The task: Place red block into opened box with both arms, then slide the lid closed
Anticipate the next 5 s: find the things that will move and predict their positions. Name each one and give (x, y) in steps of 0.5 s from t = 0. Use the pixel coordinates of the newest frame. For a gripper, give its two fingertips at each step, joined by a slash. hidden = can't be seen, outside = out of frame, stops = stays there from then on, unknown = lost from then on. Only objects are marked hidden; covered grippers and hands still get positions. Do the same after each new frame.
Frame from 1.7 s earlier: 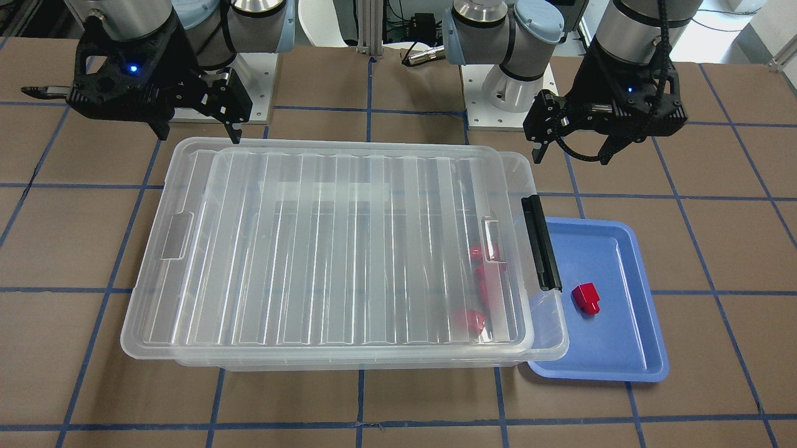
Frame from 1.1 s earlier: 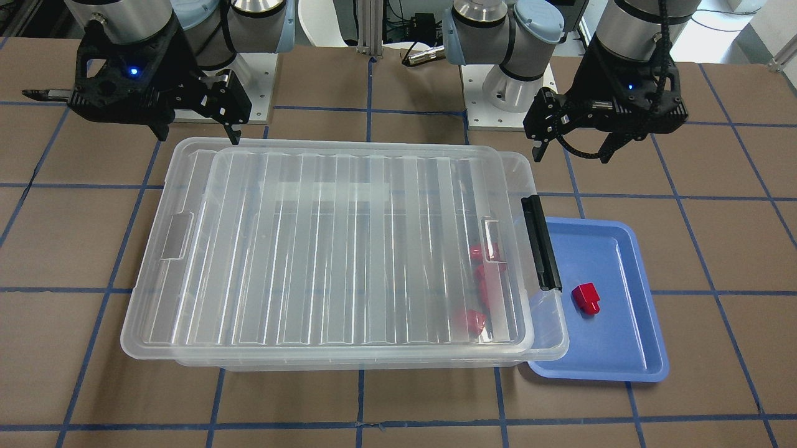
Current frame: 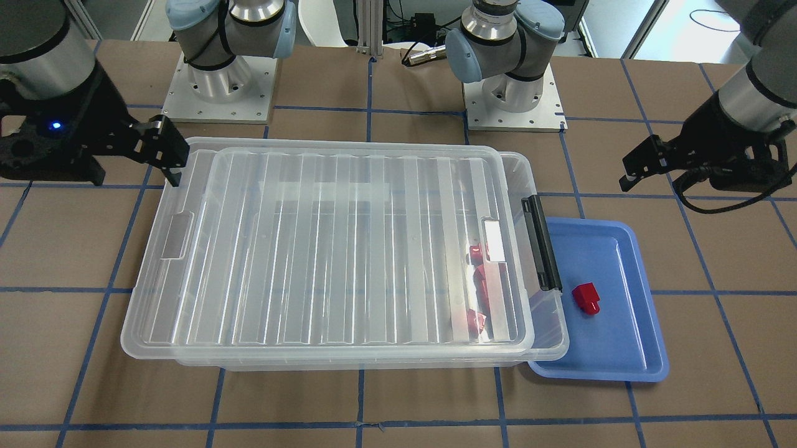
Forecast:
red block: (587, 297) (587, 297) (587, 297) (587, 297) (587, 297) (595, 297) (606, 297) (588, 289) (552, 274) (515, 266) (475, 304)
clear plastic lid: (334, 245) (334, 245) (334, 245) (334, 245) (334, 245) (317, 245) (298, 244) (278, 244) (258, 243) (240, 243) (238, 243)
robot's left gripper: (671, 190)/(622, 188) (658, 249)/(616, 250) (634, 278)/(599, 286) (610, 291)/(579, 302) (610, 286)/(581, 299) (597, 292)/(578, 301) (599, 297)/(587, 302) (627, 280)/(613, 286) (563, 260)/(544, 263) (522, 255)/(503, 256) (533, 249)/(490, 252)
robot's right gripper: (171, 182)/(102, 180) (123, 212)/(60, 210) (154, 242)/(97, 240) (164, 249)/(109, 249) (161, 255)/(105, 257) (150, 260)/(93, 263) (127, 259)/(69, 264) (101, 258)/(41, 264) (75, 256)/(14, 262) (61, 256)/outside (59, 255)/outside

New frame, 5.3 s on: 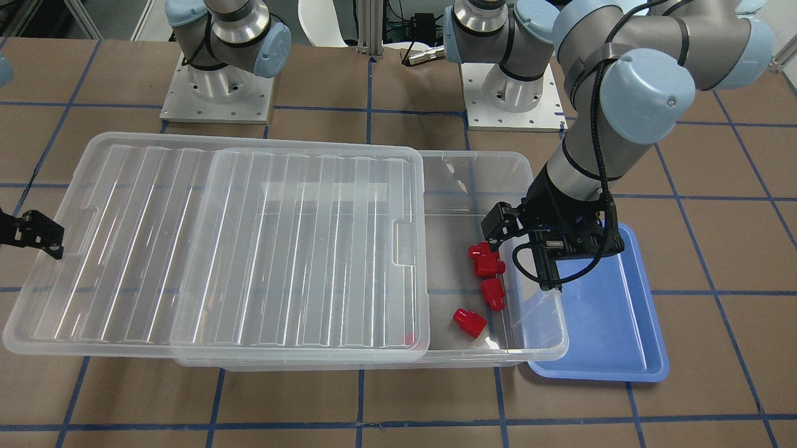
clear plastic lid: (237, 243) (236, 243) (235, 243) (234, 243) (234, 243) (234, 243) (234, 243) (234, 243) (251, 243) (272, 243) (293, 244)
robot's left gripper: (545, 243)/(494, 246) (591, 194)/(531, 194) (618, 168)/(556, 165) (617, 170)/(555, 170) stops
robot's right gripper: (58, 255)/outside (55, 255)/outside (53, 249)/outside (96, 207)/(24, 206) (137, 190)/(65, 187) (97, 199)/(24, 199) (0, 224)/outside outside (27, 246)/outside (62, 247)/(6, 248) (98, 247)/(43, 246)

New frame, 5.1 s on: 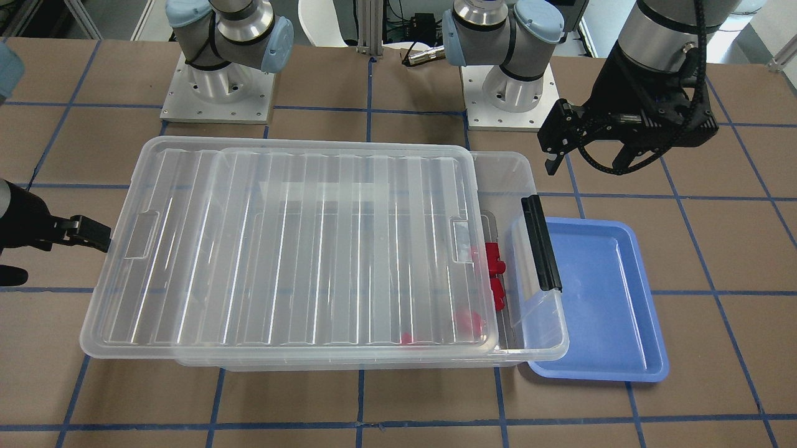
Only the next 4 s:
clear plastic lid: (299, 244) (319, 245) (340, 246) (360, 248) stops
robot's right gripper: (110, 246)/(55, 245) (141, 247)/(87, 244) (159, 249)/(104, 246) (169, 250)/(114, 248) (152, 250)/(92, 247) (128, 186)/(60, 180) (191, 148)/(125, 139) (221, 147)/(157, 139) (223, 148)/(158, 141)

